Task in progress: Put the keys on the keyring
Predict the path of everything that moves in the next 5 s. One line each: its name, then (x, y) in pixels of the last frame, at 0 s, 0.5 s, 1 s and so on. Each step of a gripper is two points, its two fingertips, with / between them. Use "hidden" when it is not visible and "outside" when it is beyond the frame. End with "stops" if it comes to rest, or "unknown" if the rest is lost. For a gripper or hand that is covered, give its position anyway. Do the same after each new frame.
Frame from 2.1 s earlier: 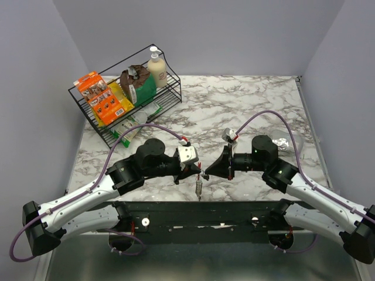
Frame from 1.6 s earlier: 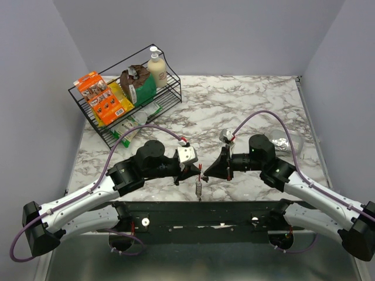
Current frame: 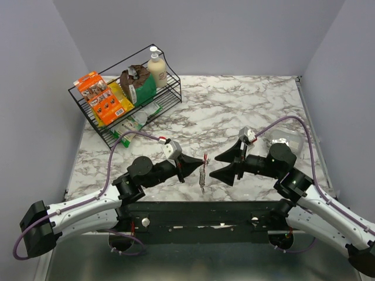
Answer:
metal keyring holder with red handle: (203, 172) (206, 171) (206, 172) (205, 171) (205, 171) (205, 171) (208, 171) (209, 179) (211, 183) (209, 185) (210, 186)
robot's left gripper: (204, 161)/(204, 161) (205, 158)/(205, 158) (206, 158)/(206, 158) (206, 159)/(206, 159) (206, 160)/(206, 160) (206, 160)/(206, 160) (201, 151)/(206, 161) (208, 166)/(211, 179) (211, 174)/(211, 182) (212, 173)/(212, 178) (213, 178)/(213, 178)
robot's right gripper: (210, 173)/(215, 158) (209, 165)/(214, 153) (208, 160)/(211, 154) (206, 159)/(208, 155) (207, 161)/(208, 159) (208, 160)/(208, 160) (211, 163)/(211, 163) (213, 169)/(213, 169) (214, 175)/(214, 175) stops

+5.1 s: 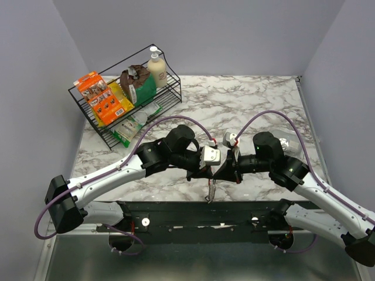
metal keyring holder with red handle: (211, 186) (210, 184) (210, 182) (209, 180) (210, 180) (209, 178) (206, 172) stops
robot's left gripper: (213, 178)/(213, 178) (212, 177)/(212, 177) (213, 176)/(213, 176) (210, 173)/(210, 173) (213, 172)/(213, 172) (214, 175)/(214, 175) (207, 162)/(207, 162) (201, 158)/(201, 158) (202, 161)/(202, 161) (204, 162)/(204, 162) (204, 163)/(204, 163)
robot's right gripper: (213, 177)/(213, 177) (213, 176)/(213, 176) (213, 177)/(214, 173) (219, 173)/(227, 157) (220, 180)/(222, 163) (223, 179)/(223, 170) (216, 156)/(218, 153) (208, 158)/(213, 156) (205, 158)/(209, 157) stops

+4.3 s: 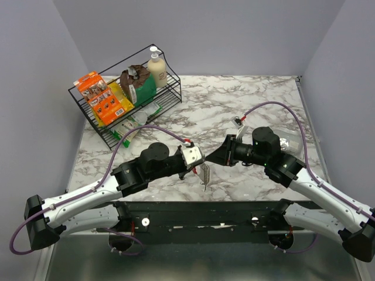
robot's right gripper: (206, 157)/(208, 157) (208, 157)/(208, 157) (210, 157)/(210, 157) (210, 158)/(214, 157) (206, 159)/(209, 158) (206, 158)/(207, 157) (206, 158)/(206, 158) (207, 160)/(207, 160) (208, 161)/(208, 161) (208, 163)/(208, 163) (207, 164)/(207, 164)

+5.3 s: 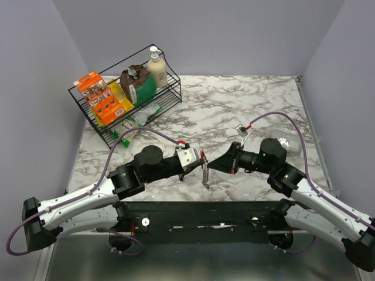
metal keyring holder with red handle: (205, 171) (203, 170) (204, 170) (203, 170) (197, 172) (192, 173) (197, 171) (192, 170) (175, 170) (206, 164) (216, 158)
robot's left gripper: (205, 161)/(205, 161) (205, 160)/(205, 160) (205, 161)/(205, 161) (205, 163)/(205, 163) (200, 164)/(200, 164) (193, 164)/(193, 164) (203, 165)/(203, 165) (192, 162)/(192, 162) (177, 160)/(177, 160) (206, 150)/(206, 150) (227, 137)/(227, 137)
robot's right gripper: (208, 165)/(209, 164) (211, 165)/(216, 159) (212, 165)/(219, 158) (213, 164)/(221, 158) (216, 163)/(223, 156) (217, 162)/(225, 155) (218, 162)/(227, 156) (218, 162)/(228, 156) (218, 162)/(228, 155) (222, 161)/(232, 155) (233, 157)/(244, 152)

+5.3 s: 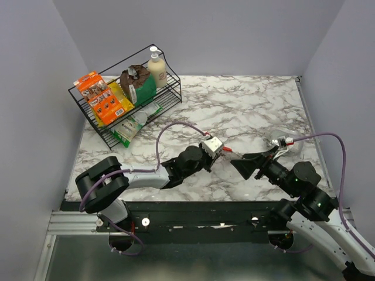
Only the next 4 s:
metal keyring holder with red handle: (222, 155) (221, 164) (218, 169) (216, 172) stops
robot's left gripper: (220, 154)/(220, 154) (217, 171)/(217, 171) (202, 170)/(213, 180) (189, 159)/(205, 169) (187, 155)/(203, 162) (201, 159)/(218, 167) (216, 176)/(231, 187) (196, 161)/(211, 167) (165, 149)/(181, 150)

